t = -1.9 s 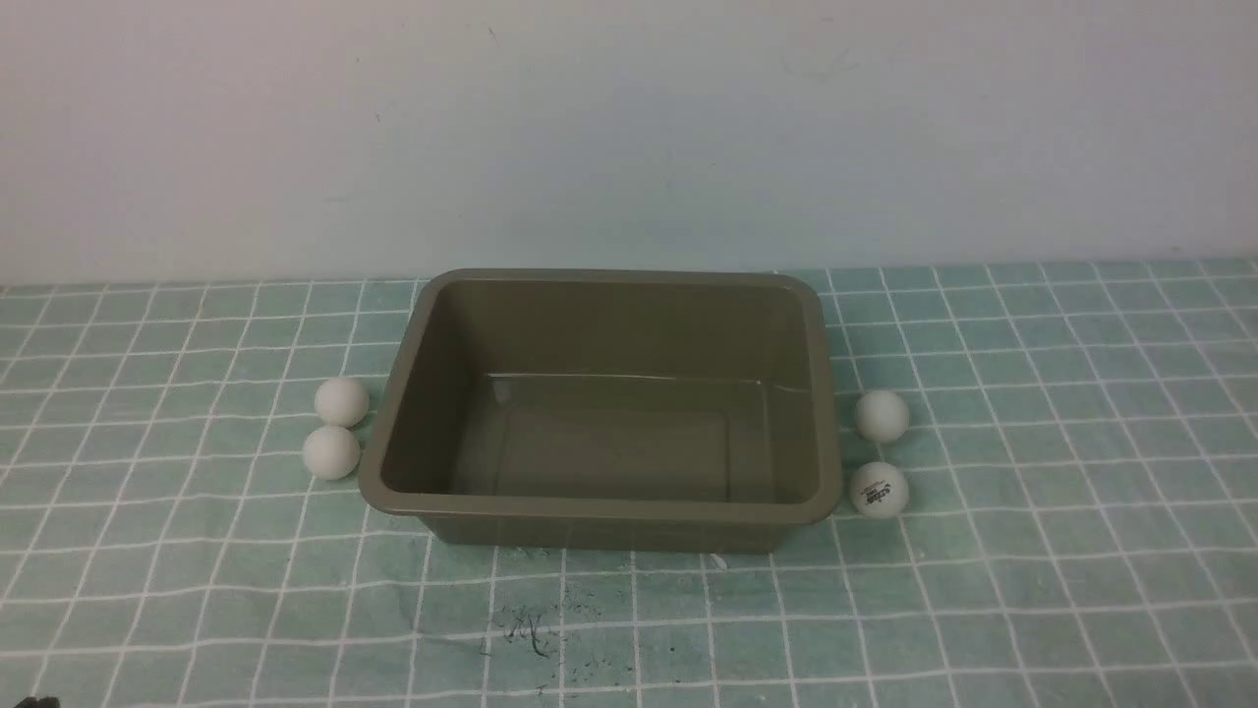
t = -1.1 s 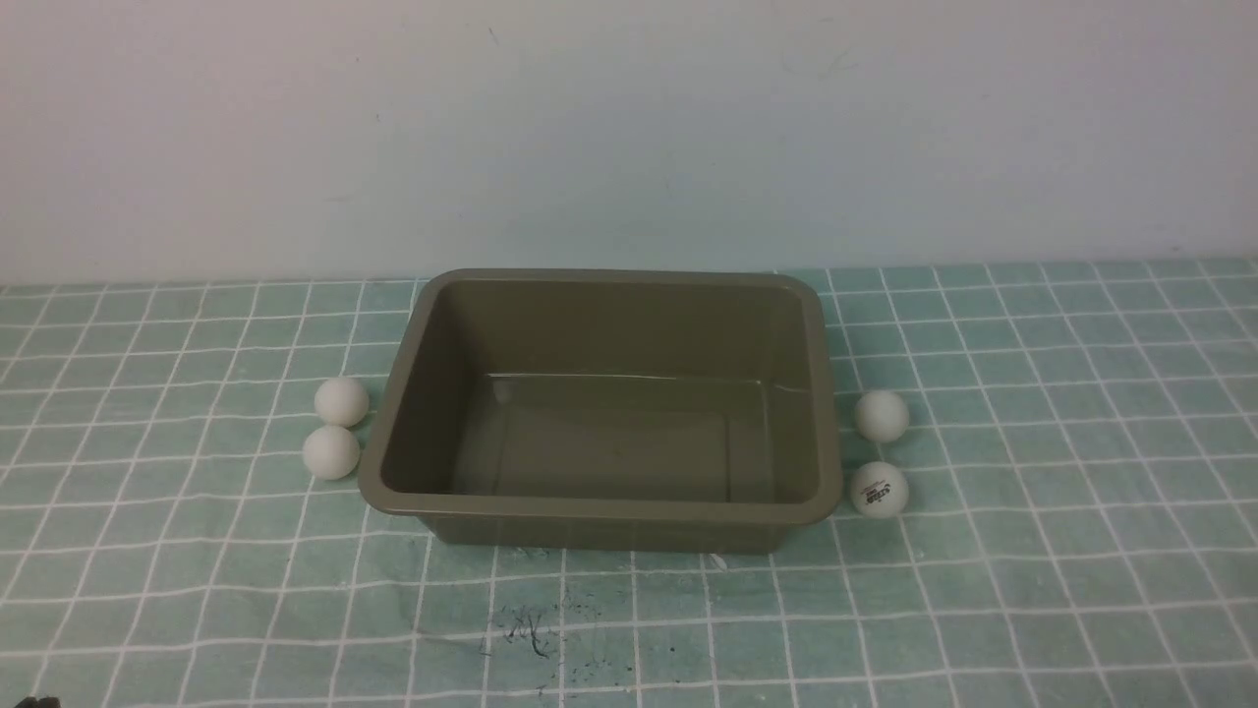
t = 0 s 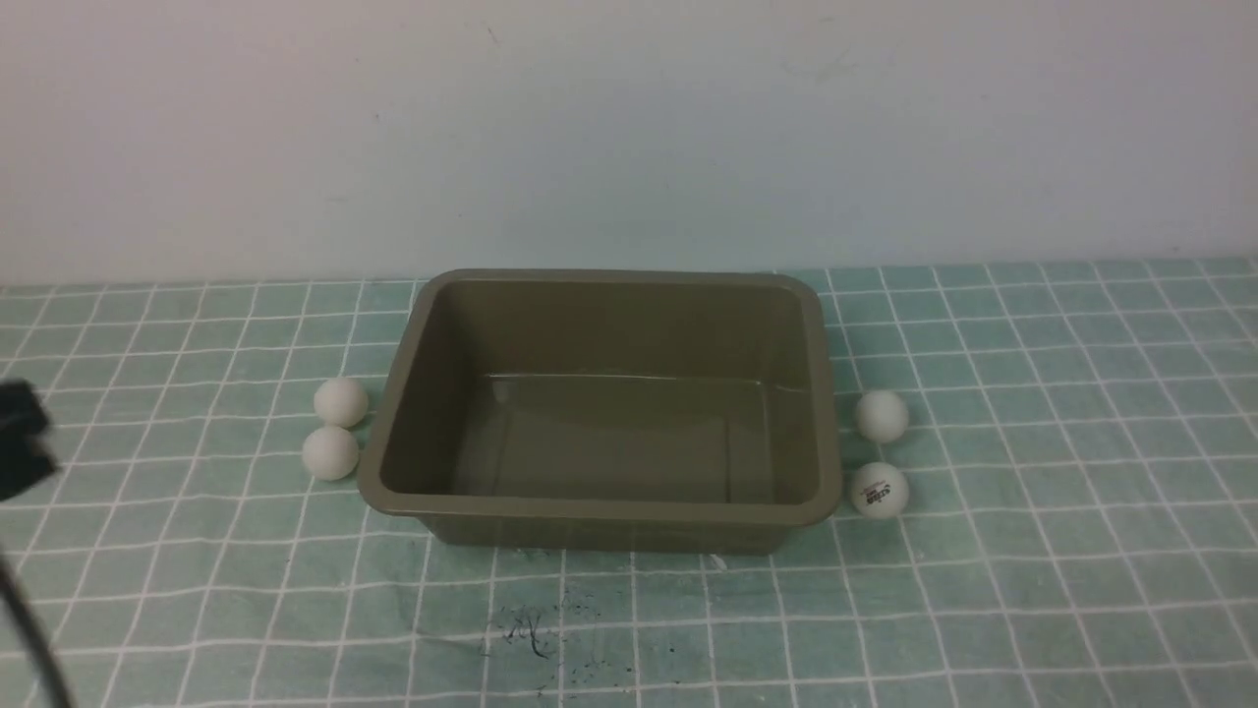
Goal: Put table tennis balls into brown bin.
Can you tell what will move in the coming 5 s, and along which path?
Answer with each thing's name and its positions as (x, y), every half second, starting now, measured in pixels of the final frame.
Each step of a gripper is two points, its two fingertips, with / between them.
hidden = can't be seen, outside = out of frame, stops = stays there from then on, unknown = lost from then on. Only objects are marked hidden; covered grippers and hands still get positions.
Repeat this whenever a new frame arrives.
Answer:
white table tennis ball: (330, 452) (330, 452) (330, 452) (330, 452) (388, 408) (475, 358) (529, 409) (579, 448) (601, 428) (623, 409) (636, 399)
white table tennis ball: (342, 401) (342, 401) (342, 401) (342, 401) (342, 401) (342, 401) (342, 401) (345, 394) (368, 341) (391, 288) (468, 310)
white table tennis ball: (879, 490) (879, 490) (879, 490) (879, 490) (879, 490) (879, 474) (881, 398) (854, 328) (762, 387) (669, 445) (606, 476)
robot's left gripper: (16, 400)/(16, 400) (247, 457)/(247, 457) (302, 416)/(316, 416) (308, 447)/(371, 444) (290, 393)/(337, 394) (492, 376)/(536, 386) (421, 303)/(472, 305) (245, 329)/(251, 329) (299, 394)/(369, 390) (257, 322)/(304, 327) (481, 318)/(521, 327)
robot's right gripper: outside outside outside (1135, 460)/(1135, 460) (1053, 389)/(1086, 388) (886, 468)/(956, 458) (843, 504)/(889, 502) (799, 306)/(850, 302) (704, 306)/(791, 284) (937, 294)/(989, 285) (861, 403)/(932, 399)

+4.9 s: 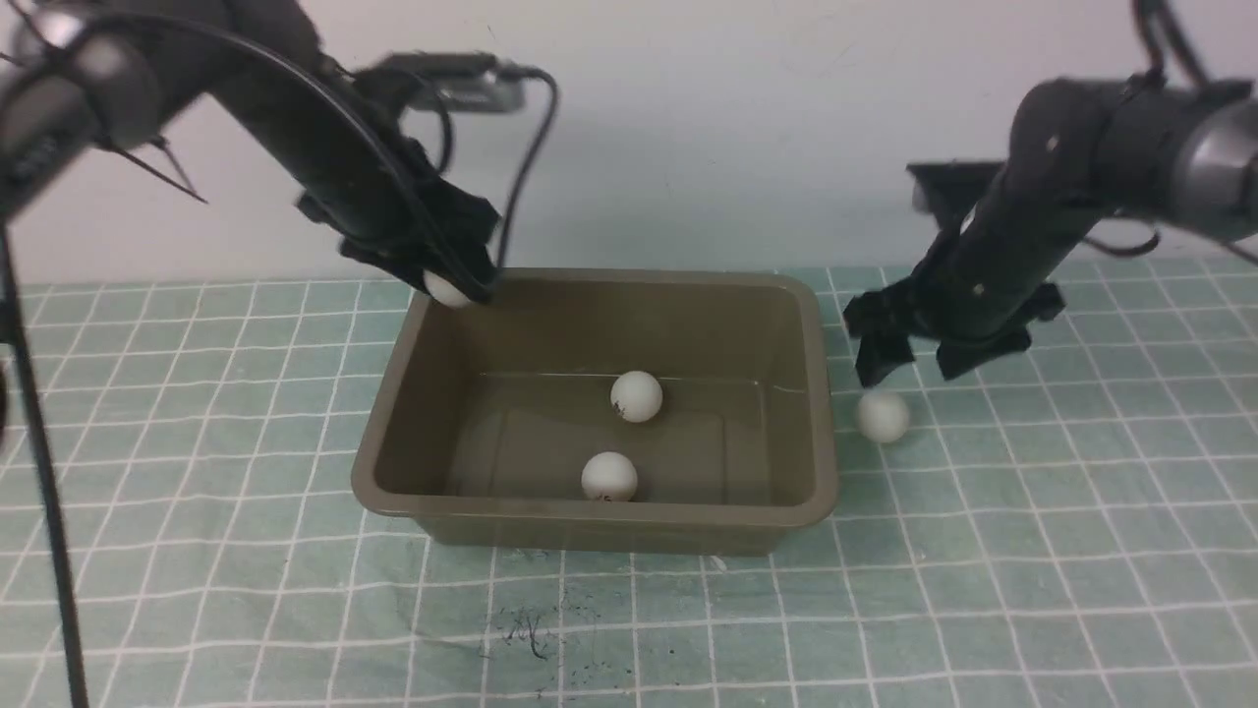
white table tennis ball: (635, 395) (641, 413) (657, 429) (664, 432) stops
white table tennis ball: (450, 281) (539, 427) (556, 448) (562, 453) stops
white table tennis ball: (883, 415) (904, 411) (769, 260) (750, 358) (736, 437) stops
robot's left gripper: (444, 284)/(486, 292) (480, 337)/(540, 350) (322, 111)/(322, 111) (152, 255)/(152, 255) (87, 320)/(87, 320) (145, 481)/(145, 481) outside outside (4, 660)/(4, 660) outside outside
robot's right gripper: (872, 370)/(940, 365) (874, 420)/(920, 417) (740, 259)/(790, 249) (800, 206)/(845, 192) outside outside outside stops

